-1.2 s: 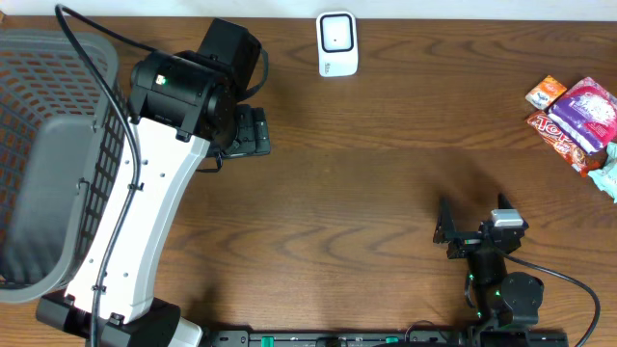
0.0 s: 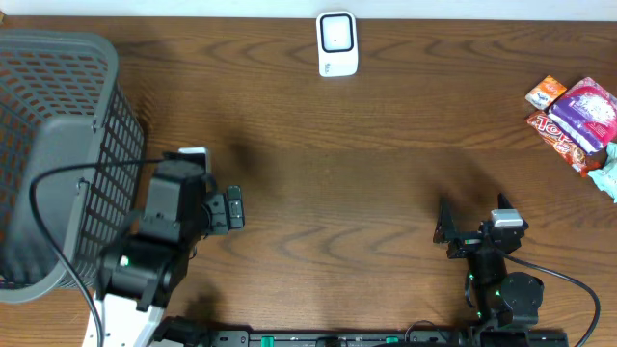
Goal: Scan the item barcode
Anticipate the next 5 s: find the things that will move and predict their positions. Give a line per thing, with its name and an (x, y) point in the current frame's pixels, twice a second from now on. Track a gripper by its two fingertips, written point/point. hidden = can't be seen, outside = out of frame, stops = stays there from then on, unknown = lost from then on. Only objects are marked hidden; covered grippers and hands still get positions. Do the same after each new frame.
robot's left gripper: (185, 192)/(236, 191) (174, 186)/(223, 186) (170, 186)/(220, 188) (163, 185)/(216, 189) (174, 192)/(225, 201) (166, 195)/(217, 198) (161, 196)/(212, 197) stops

